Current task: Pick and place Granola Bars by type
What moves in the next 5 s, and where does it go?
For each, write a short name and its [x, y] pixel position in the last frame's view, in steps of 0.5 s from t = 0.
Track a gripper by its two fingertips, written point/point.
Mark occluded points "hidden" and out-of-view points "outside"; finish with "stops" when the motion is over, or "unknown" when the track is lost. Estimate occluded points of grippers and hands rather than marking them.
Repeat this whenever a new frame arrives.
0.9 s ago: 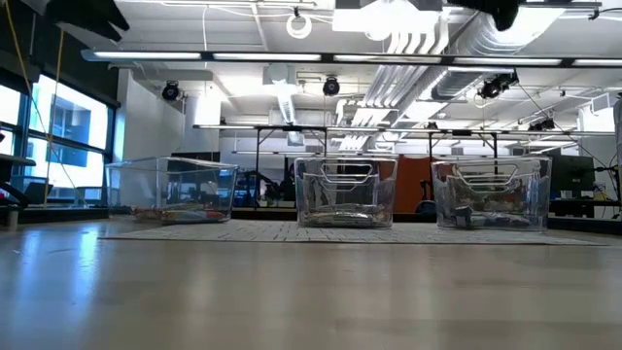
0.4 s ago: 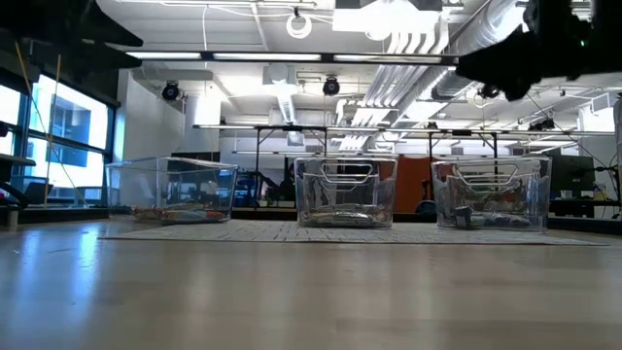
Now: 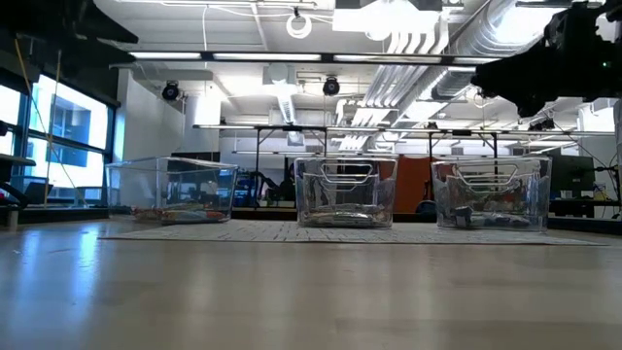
robot's left gripper: [135, 56]/[137, 39] [172, 96]/[172, 80] [172, 126]/[175, 113] stops
robot's right gripper: [474, 72]/[472, 80] [476, 95]/[473, 104] stops

